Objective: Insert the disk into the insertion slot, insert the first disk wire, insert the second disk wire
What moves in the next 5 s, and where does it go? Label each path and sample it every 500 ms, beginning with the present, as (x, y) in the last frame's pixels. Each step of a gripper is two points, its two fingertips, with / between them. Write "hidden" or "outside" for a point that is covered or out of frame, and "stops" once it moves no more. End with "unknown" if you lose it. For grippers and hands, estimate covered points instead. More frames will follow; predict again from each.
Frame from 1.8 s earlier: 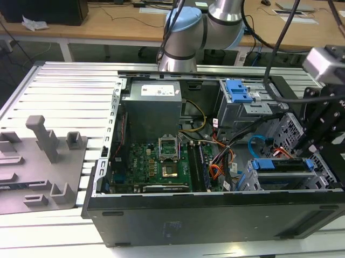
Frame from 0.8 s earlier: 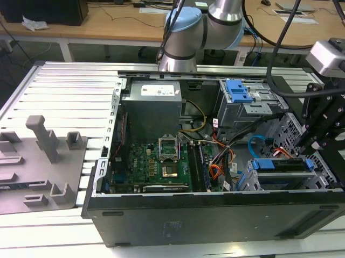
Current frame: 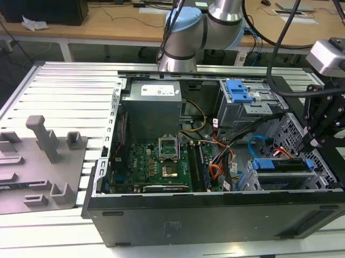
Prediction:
black robot gripper: (296, 148)/(300, 152) (292, 149)/(295, 153) (288, 149)/(291, 154) (283, 149)/(287, 154) (282, 148)/(286, 155) (281, 147)/(287, 156) (280, 145)/(287, 156) (280, 144)/(288, 157) (276, 136)/(284, 150) (274, 132)/(282, 145) (273, 132)/(281, 145)

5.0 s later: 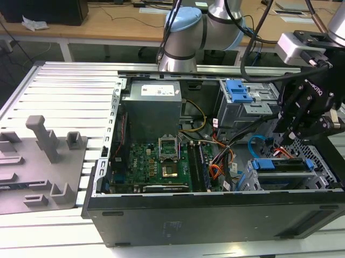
blue disk cable: (258, 144) (258, 144) (258, 144) (259, 144) (259, 144) (261, 144) (264, 144) (265, 145) (266, 146) (267, 147) (268, 148)
black robot gripper: (273, 132)/(281, 145) (261, 134)/(268, 147) (261, 135)/(267, 148) (263, 142)/(265, 146) (263, 142)/(265, 146) (267, 142)/(269, 146) (272, 142)/(274, 146) (274, 145)/(276, 149) (276, 148)/(278, 151) (277, 151)/(279, 154) (278, 154)/(280, 157)

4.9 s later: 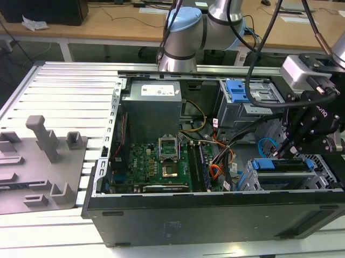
black robot gripper: (277, 153)/(279, 156) (280, 156)/(282, 159) (281, 158)/(283, 161) stops

